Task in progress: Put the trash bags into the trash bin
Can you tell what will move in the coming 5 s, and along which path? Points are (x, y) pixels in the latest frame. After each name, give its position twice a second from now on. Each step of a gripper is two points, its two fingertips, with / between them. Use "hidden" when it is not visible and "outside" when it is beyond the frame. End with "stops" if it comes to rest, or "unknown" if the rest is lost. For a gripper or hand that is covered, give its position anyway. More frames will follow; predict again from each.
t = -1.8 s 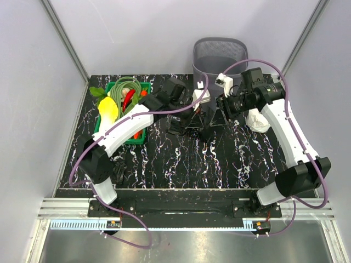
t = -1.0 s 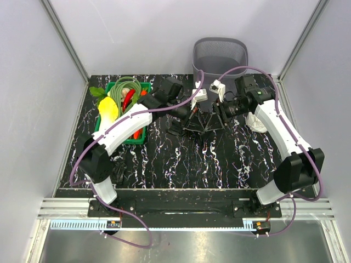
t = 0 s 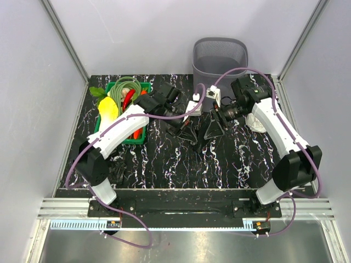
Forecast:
black trash bag: (193, 135) (194, 138) (195, 139) (196, 141) (198, 144) (198, 146) (200, 148) (200, 148) (200, 148) (200, 146) (199, 144)
left gripper: (197, 142)/(196, 143) (194, 147)/(192, 148) (192, 149)/(190, 150) (192, 145)/(191, 146) (191, 130)/(189, 131) (192, 127)/(190, 128) (191, 131)/(187, 142) (195, 138)/(191, 146) (196, 137)/(194, 141) (196, 134)/(195, 135) (196, 130)/(194, 131)
right gripper: (204, 139)/(202, 131) (203, 138)/(201, 131) (201, 136)/(200, 131) (198, 133)/(199, 132) (200, 137)/(201, 136) (201, 139)/(202, 138) (201, 139)/(202, 138) (201, 139)/(203, 137) (201, 138)/(203, 136) (200, 139)/(201, 134) (196, 138)/(198, 132)

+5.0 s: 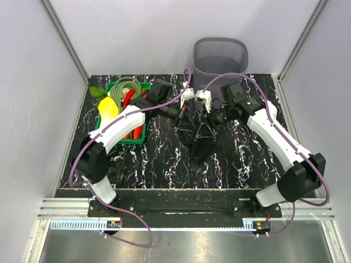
black trash bag: (199, 144) (194, 139) (195, 140) (196, 140) (197, 140) (196, 136) (196, 136) (195, 134) (194, 130) (190, 129) (183, 129)
left gripper: (196, 130)/(194, 131) (194, 121)/(193, 122) (194, 123)/(192, 124) (194, 125)/(192, 126) (193, 123)/(192, 124) (188, 120)/(187, 121) (186, 122)/(185, 123) (179, 124)/(178, 125) (176, 118)/(175, 119) (172, 114)/(171, 115) (171, 109)/(170, 111)
right gripper: (196, 138)/(197, 131) (190, 134)/(192, 129) (191, 130)/(192, 128) (193, 130)/(194, 129) (196, 128)/(197, 127) (198, 126)/(199, 124) (200, 124)/(201, 123) (208, 121)/(209, 120) (212, 118)/(213, 117) (220, 116)/(222, 115) (215, 121)/(218, 114)

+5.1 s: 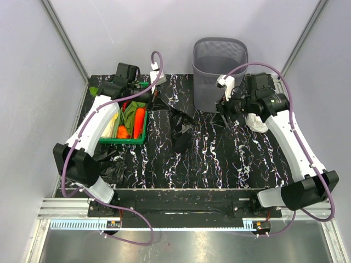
black trash bag: (181, 129) (181, 129) (181, 129) (181, 123) (183, 117) (186, 112) (176, 110) (166, 114) (176, 130) (183, 144) (188, 154)
left gripper: (171, 108)/(169, 110) (175, 108)/(174, 110) (175, 108)/(174, 110) (171, 105)/(170, 107) (165, 99)/(164, 100) (162, 95)/(161, 97) (156, 91)/(155, 93) (156, 94)/(155, 96) (172, 114)/(170, 115) (185, 130)/(182, 131) (193, 154)/(189, 157)
right gripper: (211, 123)/(216, 113) (190, 128)/(193, 117) (189, 122)/(191, 117) (197, 121)/(199, 118) (206, 116)/(207, 114) (215, 109)/(216, 108) (224, 104)/(225, 102) (226, 99)/(228, 98) (215, 94)/(222, 97) (210, 94)/(219, 99) (211, 111)/(217, 108)

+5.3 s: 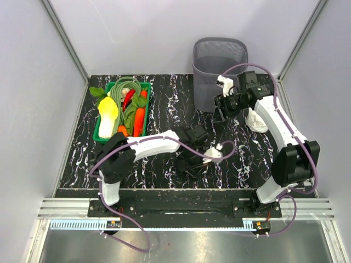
black trash bag: (191, 161) (188, 158) (188, 159) (187, 159) (187, 159) (187, 159) (187, 159) (188, 152) (191, 136) (194, 123) (194, 124)
left gripper: (199, 172)/(193, 175) (192, 172)/(181, 176) (192, 172)/(181, 176) (192, 171)/(181, 176) (192, 171)/(181, 176) (192, 171)/(181, 176) (192, 171)/(181, 176) (191, 162)/(180, 168) (187, 137)/(180, 145) (183, 116)/(181, 126) (185, 114)/(183, 123)
right gripper: (212, 123)/(216, 114) (206, 131)/(209, 121) (208, 142)/(208, 132) (200, 144)/(198, 135) (201, 145)/(199, 137) (203, 148)/(200, 142) (200, 145)/(199, 143) (199, 134)/(198, 133) (199, 121)/(198, 119) (201, 116)/(200, 114) (201, 116)/(200, 114)

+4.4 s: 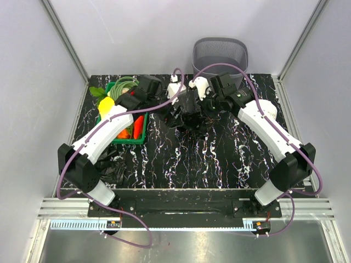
black trash bag: (194, 123) (194, 124) (194, 122) (194, 122) (194, 123) (192, 123) (188, 124) (189, 114) (190, 108) (189, 117) (191, 124)
left gripper: (183, 116)/(181, 126) (185, 114)/(183, 122) (189, 117)/(185, 126) (188, 119)/(184, 125) (185, 122)/(184, 123) (185, 121)/(184, 122) (185, 117)/(183, 119) (176, 108)/(175, 110) (171, 101)/(169, 103) (174, 103)/(173, 104) (178, 107)/(177, 109)
right gripper: (201, 116)/(200, 115) (201, 116)/(200, 114) (201, 115)/(200, 113) (201, 116)/(200, 113) (204, 124)/(194, 112) (201, 123)/(191, 110) (202, 131)/(191, 116) (212, 122)/(204, 108) (220, 119)/(214, 106) (213, 127)/(212, 114) (211, 132)/(213, 120)

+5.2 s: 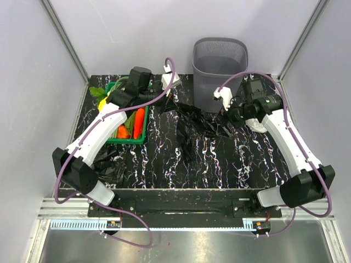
black trash bag: (194, 125) (194, 131) (192, 138) (191, 140) (192, 141) (192, 141) (192, 142) (188, 144) (184, 146) (184, 139) (188, 116)
left gripper: (178, 107)/(177, 109) (186, 123)/(185, 125) (192, 131)/(190, 132) (193, 131)/(191, 132) (193, 131)/(192, 132) (194, 132)/(193, 133) (195, 132)/(193, 133) (196, 130)/(194, 131) (197, 130)/(196, 131) (191, 126)/(190, 127) (177, 106)/(176, 108)
right gripper: (217, 135)/(216, 123) (223, 124)/(215, 112) (218, 126)/(210, 115) (214, 130)/(205, 122) (211, 134)/(200, 128) (210, 136)/(197, 131) (208, 137)/(197, 130) (205, 138)/(196, 130) (201, 137)/(194, 128) (198, 129)/(195, 125) (205, 109)/(203, 107)

